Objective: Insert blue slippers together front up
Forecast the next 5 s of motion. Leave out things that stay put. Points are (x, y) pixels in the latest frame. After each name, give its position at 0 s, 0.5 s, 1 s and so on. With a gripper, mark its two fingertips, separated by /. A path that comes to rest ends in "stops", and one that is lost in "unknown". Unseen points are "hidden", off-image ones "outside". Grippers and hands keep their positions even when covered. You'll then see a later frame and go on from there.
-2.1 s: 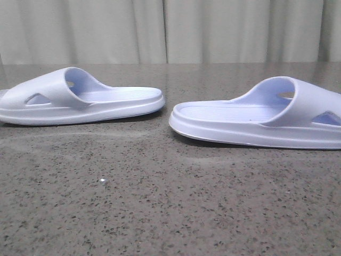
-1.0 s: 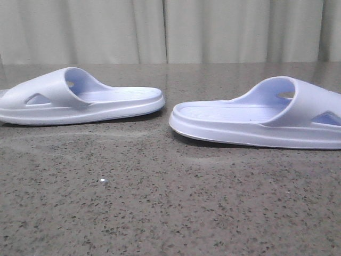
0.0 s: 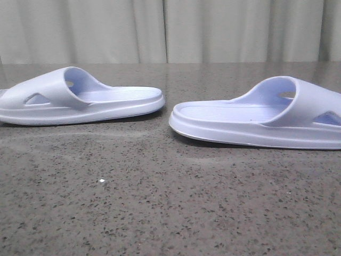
light blue slipper: (79, 101) (79, 101) (79, 101) (79, 101) (79, 101) (79, 101) (79, 101) (79, 101) (83, 100) (86, 98) hidden
left gripper: outside outside outside outside outside outside outside (12, 85)/(0, 123) (14, 92)/(4, 122) (13, 95)/(4, 113) outside

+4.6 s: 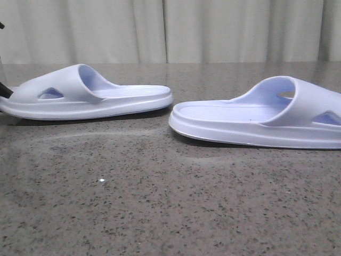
light blue slipper: (87, 97) hidden hidden hidden hidden hidden hidden hidden hidden hidden (92, 1)
light blue slipper: (266, 118) (266, 118) (266, 118) (266, 118) (266, 118) (266, 118) (265, 118) (260, 117) (255, 101) (260, 38) hidden

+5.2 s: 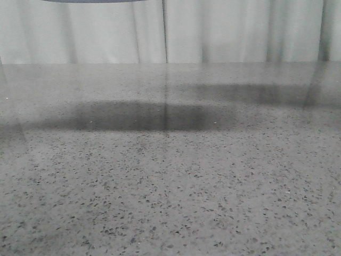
light blue slipper: (92, 1) (79, 1) hidden hidden (186, 3) (173, 11) (158, 20) (150, 25) (144, 29) (138, 36) (139, 36)
light blue slipper: hidden hidden hidden hidden hidden (256, 1) (245, 3) (231, 10) (216, 18) (204, 26) (204, 26)
right gripper: outside outside outside outside outside outside outside outside (282, 11)/(296, 25) (265, 19)/(282, 32) (263, 17)/(281, 29)

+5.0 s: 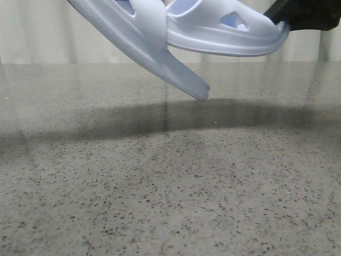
light blue slipper: (139, 36) (169, 20) (186, 11) hidden hidden (151, 83) (146, 83) (148, 93) (146, 97) (145, 102) (144, 107)
light blue slipper: (204, 26) hidden hidden hidden hidden (234, 63) (231, 63) (236, 73) (232, 77) (227, 78) (223, 80)
left gripper: outside outside outside outside outside (92, 60)/(80, 77) (85, 61)/(73, 78) (84, 69)/(70, 86) (82, 77)/(67, 94) (77, 78)/(61, 98) (72, 78)/(54, 101)

